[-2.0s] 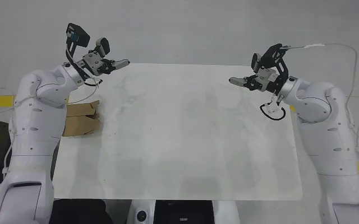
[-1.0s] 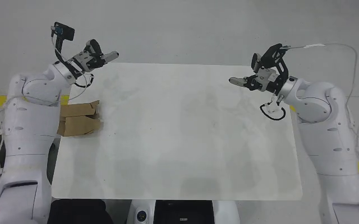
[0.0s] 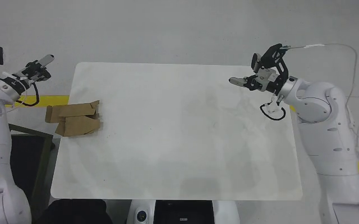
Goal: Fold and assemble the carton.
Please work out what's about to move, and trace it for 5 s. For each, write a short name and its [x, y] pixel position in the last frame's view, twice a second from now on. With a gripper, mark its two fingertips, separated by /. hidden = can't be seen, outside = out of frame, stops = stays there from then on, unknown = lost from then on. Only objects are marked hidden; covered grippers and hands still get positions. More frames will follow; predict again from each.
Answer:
brown cardboard carton: [76, 118] [76, 118] [76, 118] [77, 114] [78, 110] [82, 105] [98, 95] [113, 86] [135, 98] [154, 112] [164, 119]
robot's left gripper: [46, 71]/[52, 55] [24, 94]/[31, 74] [33, 110]/[41, 91] [46, 120]/[50, 100] [53, 114]/[53, 107] [50, 93]/[50, 92] [58, 67]/[58, 67] [91, 62]/[91, 62] [121, 67]/[121, 67] [146, 83]/[146, 83] [165, 93]/[165, 93]

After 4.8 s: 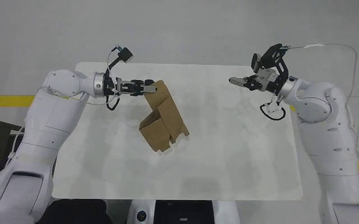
brown cardboard carton: [163, 118] [167, 121] [170, 127] [175, 128] [184, 126] [191, 125] [190, 127] [191, 125] [192, 113] [195, 103] [198, 99]
robot's left gripper: [158, 90]/[158, 90] [166, 94]/[166, 94] [167, 96]/[167, 96] [177, 101]/[177, 101] [188, 100]/[188, 101] [191, 98]/[191, 99] [190, 99]/[190, 99] [188, 90]/[190, 97] [175, 90]/[177, 101] [176, 101]/[178, 114] [183, 109]/[185, 118]
robot's right gripper: [229, 81]/[250, 58] [229, 81]/[250, 58] [221, 93]/[238, 71] [209, 111]/[214, 94] [201, 120]/[202, 105] [194, 127]/[194, 112] [189, 124]/[189, 118] [189, 120]/[189, 119] [194, 106]/[194, 106] [198, 93]/[198, 93] [202, 91]/[202, 91]

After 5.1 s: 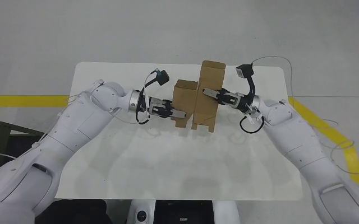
brown cardboard carton: [199, 98] [198, 109] [195, 124] [193, 139] [194, 140] [197, 125] [195, 111] [193, 100] [193, 101] stops
robot's left gripper: [184, 111]/[186, 116] [185, 119]/[185, 119] [177, 139]/[177, 139] [176, 147]/[176, 147] [176, 148]/[176, 148] [167, 125]/[172, 129] [168, 108]/[169, 112] [170, 106]/[170, 108] [169, 102]/[168, 104] [169, 100]/[167, 94] [171, 99]/[171, 93]
robot's right gripper: [203, 90]/[203, 90] [207, 95]/[206, 92] [224, 110]/[224, 105] [218, 126]/[216, 121] [208, 131]/[208, 131] [214, 118]/[214, 118] [211, 101]/[211, 101] [211, 97]/[211, 97] [210, 98]/[210, 98] stops

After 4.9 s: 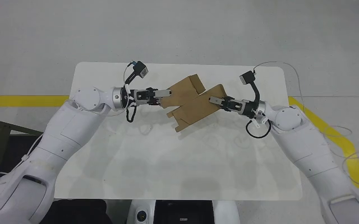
brown cardboard carton: [191, 102] [191, 102] [191, 102] [183, 100] [183, 109] [186, 113] [188, 115] [189, 116] [192, 117] [194, 118] [196, 117]
robot's left gripper: [170, 99]/[170, 93] [173, 101]/[174, 98] [174, 100]/[174, 100] [171, 99]/[171, 99] [176, 108]/[176, 108] [180, 113]/[181, 113] [182, 115]/[182, 115] [181, 115]/[181, 115] [179, 118]/[180, 118] [181, 119]/[181, 119] [176, 115]/[179, 116]
robot's right gripper: [209, 99]/[209, 99] [208, 99]/[208, 99] [208, 99]/[208, 99] [223, 96]/[225, 95] [215, 108]/[211, 102] [201, 111]/[198, 107] [200, 109]/[199, 106] [195, 112]/[194, 110] [194, 114]/[193, 113] stops

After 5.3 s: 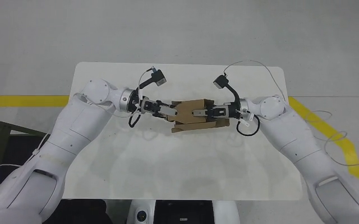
brown cardboard carton: [196, 115] [194, 116] [192, 117] [199, 114] [198, 120] [197, 122] [198, 116] [198, 110] [198, 102] [195, 100] [194, 97]
robot's left gripper: [177, 115]/[176, 113] [183, 117]/[179, 115] [186, 119]/[185, 118] [184, 114]/[183, 112] [178, 112]/[177, 109] [179, 112]/[179, 110] [177, 111]/[177, 108] [180, 116]/[180, 114] [183, 119]/[183, 118] stops
robot's right gripper: [192, 113]/[192, 113] [189, 114]/[189, 114] [187, 115]/[187, 115] [195, 111]/[195, 111] [195, 120]/[194, 120] [189, 125]/[189, 125] [193, 116]/[193, 116] [194, 107]/[194, 107] [194, 99]/[194, 99] [191, 99]/[191, 99] [187, 104]/[187, 104]

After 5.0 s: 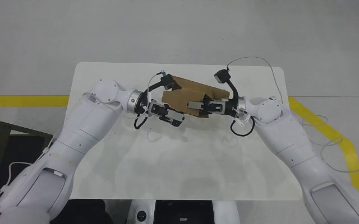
brown cardboard carton: [194, 97] [202, 99] [209, 107] [205, 112] [203, 112] [201, 114] [199, 116] [200, 113] [203, 105] stops
robot's left gripper: [183, 120]/[183, 118] [179, 120]/[180, 118] [164, 111]/[168, 109] [163, 111]/[173, 113] [167, 108]/[179, 111] [172, 107]/[184, 111] [173, 106]/[184, 110] [173, 107]/[184, 109] [169, 111]/[181, 115] [171, 110]/[182, 115] [172, 110]/[184, 114]
robot's right gripper: [187, 104]/[187, 104] [198, 100]/[198, 100] [207, 108]/[207, 108] [203, 114]/[203, 114] [202, 114]/[202, 114] [199, 117]/[199, 117] [196, 119]/[196, 119] [196, 117]/[196, 117] [201, 107]/[201, 106] [202, 106]/[202, 106] [198, 111]/[198, 111]

